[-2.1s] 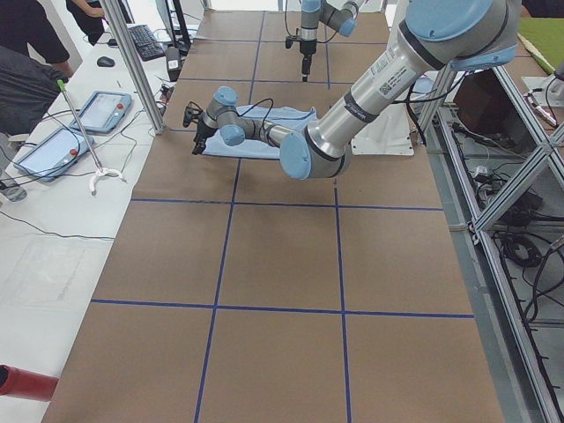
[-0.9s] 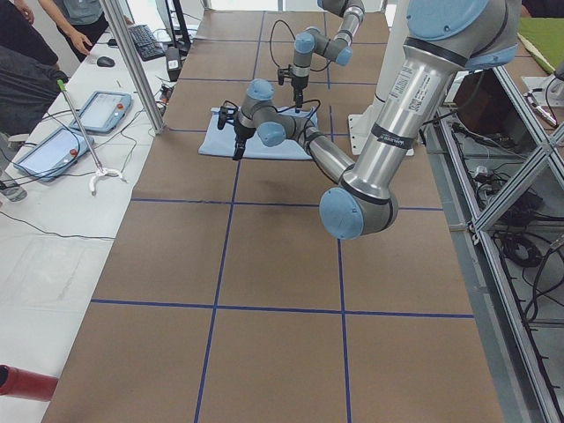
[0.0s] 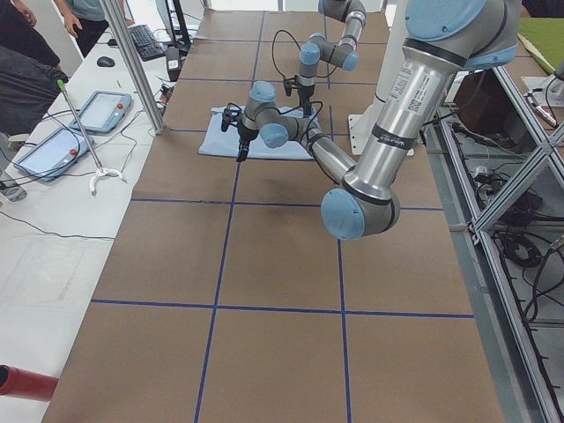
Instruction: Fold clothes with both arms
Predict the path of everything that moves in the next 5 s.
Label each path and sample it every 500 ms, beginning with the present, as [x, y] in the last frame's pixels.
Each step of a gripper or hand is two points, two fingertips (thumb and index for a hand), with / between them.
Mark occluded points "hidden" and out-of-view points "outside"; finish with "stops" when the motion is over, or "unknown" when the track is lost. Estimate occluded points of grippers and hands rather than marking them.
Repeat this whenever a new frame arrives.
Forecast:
human hand on the right: [81, 27]/[77, 38] [94, 41]/[94, 49] [106, 55]/[111, 60] [109, 58]/[115, 63] stops
robot's left gripper: [239, 161]/[242, 144] [242, 161]/[245, 143] [246, 161]/[248, 143] [249, 160]/[251, 142] stops
robot's right gripper: [306, 119]/[302, 107] [308, 119]/[304, 106] [308, 115]/[304, 102] [307, 111]/[303, 98] [307, 112]/[303, 99] [305, 117]/[301, 104] [304, 117]/[299, 105] [301, 116]/[297, 103] [297, 110]/[294, 97] [298, 101]/[295, 88] [289, 114]/[285, 102]

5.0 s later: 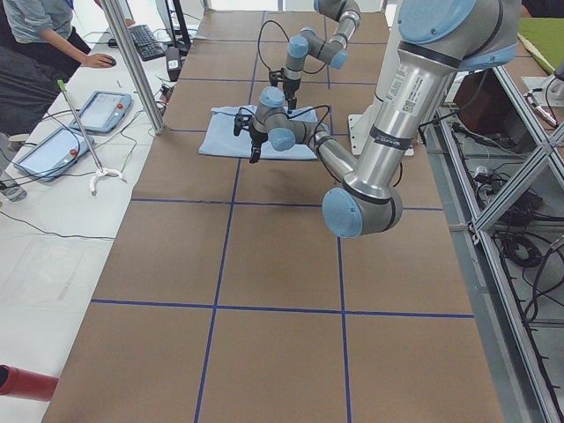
human hand on the left: outside outside outside outside outside outside outside outside [32, 78]/[38, 73] [42, 88]/[48, 86] [51, 97]/[59, 98]
robot's right gripper: [290, 113]/[286, 100] [284, 121]/[280, 110] [283, 120]/[281, 114] [283, 120]/[282, 115] [283, 118]/[283, 117] [282, 114]/[281, 114] [285, 103]/[285, 103] [282, 98]/[280, 92] [266, 105]/[263, 92] [253, 108]/[250, 95] [248, 109]/[245, 95]

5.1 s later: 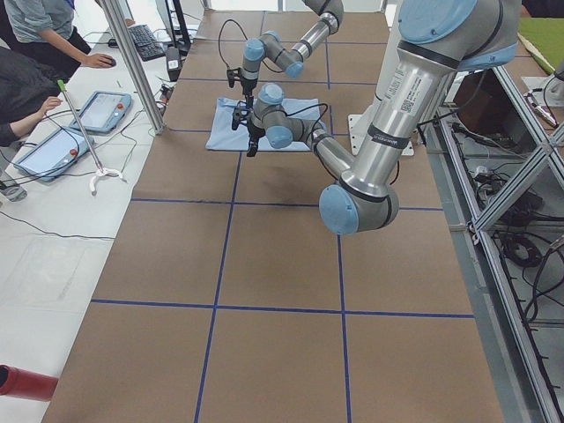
human hand on the left: [53, 99]/[61, 100] [53, 99]/[61, 100] [51, 100]/[59, 102] [46, 106]/[53, 106] [42, 110]/[48, 109] outside outside outside outside outside outside
robot's left gripper: [249, 156]/[251, 138] [249, 155]/[251, 138] [249, 155]/[251, 138] [252, 150]/[254, 132] [286, 146]/[281, 128] [321, 151]/[310, 136] [326, 151]/[315, 139] [323, 153]/[314, 143] [322, 150]/[316, 143] [320, 147]/[318, 145] [320, 145]/[320, 145]
robot's right gripper: [248, 109]/[245, 95] [247, 106]/[245, 93] [246, 98]/[243, 85] [247, 93]/[244, 81] [266, 85]/[265, 77] [282, 86]/[282, 78] [284, 86]/[283, 78] [284, 87]/[283, 78] [284, 86]/[283, 78] [284, 86]/[283, 78] [289, 93]/[291, 85]

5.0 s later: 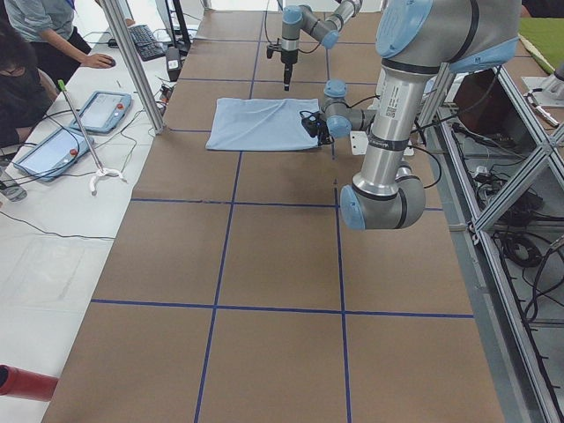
light blue shirt: [265, 125] [265, 125] [265, 125] [265, 125] [265, 125] [265, 125] [265, 125] [266, 124] [266, 124] [267, 125] [277, 128]
human hand on the left: outside outside [17, 126]/[23, 135] [11, 130]/[17, 139] [15, 128]/[22, 135] [21, 125]/[28, 131] [25, 122]/[33, 127] stops
robot's left gripper: [320, 145]/[320, 145] [320, 144]/[320, 144] [321, 144]/[321, 143] [321, 143]/[321, 143] [321, 143]/[321, 143] [321, 142]/[321, 142] [321, 142]/[321, 142] [321, 142]/[321, 142] [321, 143]/[321, 143] [322, 141]/[322, 141] [334, 135]/[334, 135]
robot's right gripper: [288, 92]/[290, 83] [303, 104]/[308, 96] [309, 108]/[316, 99] [315, 112]/[322, 102] [315, 115]/[322, 105] [315, 115]/[322, 104] [315, 115]/[321, 107] [316, 114]/[319, 109] [315, 112]/[316, 111] [314, 112]/[315, 111] [320, 109]/[321, 108]

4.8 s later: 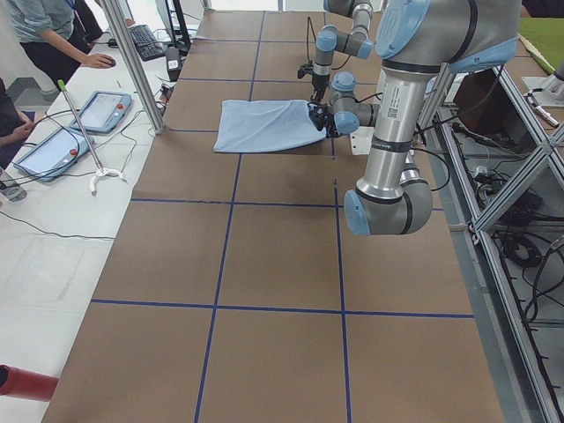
light blue shirt: [269, 126] [290, 131] [287, 133] [281, 135] [277, 135] [273, 135] stops
robot's left gripper: [326, 138]/[326, 138] [350, 129]/[350, 128] [348, 124]/[347, 123] [316, 126]/[316, 126] [291, 132]/[291, 131] [260, 141]/[259, 141] [240, 152]/[234, 141] [240, 159]/[233, 142] [241, 164]/[234, 146] stops
robot's right gripper: [316, 111]/[316, 110] [333, 106]/[334, 105] [331, 106]/[331, 105] [301, 103]/[301, 103] [278, 108]/[279, 108] [256, 114]/[257, 114] [234, 114]/[242, 109] [242, 113]/[252, 104] [260, 120]/[269, 108] [260, 121]/[266, 108] [253, 115]/[257, 101]

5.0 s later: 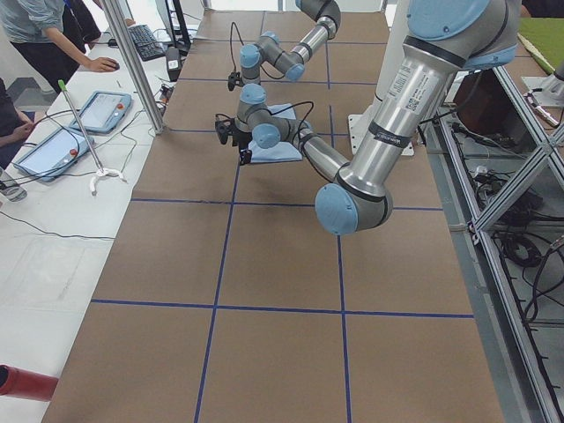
robot's left gripper: [242, 165]/[235, 147] [242, 162]/[235, 145] [238, 161]/[233, 143] [237, 159]/[233, 141] [238, 160]/[233, 141] [238, 161]/[233, 142] [238, 161]/[234, 143] [236, 161]/[232, 142] [217, 178]/[218, 157] [188, 231]/[200, 208] [192, 291]/[213, 266]
robot's right gripper: [253, 115]/[257, 101] [246, 108]/[249, 94] [239, 100]/[241, 86] [255, 101]/[257, 88] [265, 109]/[267, 95] [260, 114]/[261, 101] [253, 111]/[254, 96] [242, 102]/[243, 88] [231, 71]/[232, 60] [242, 34]/[243, 26] [268, 12]/[267, 5]

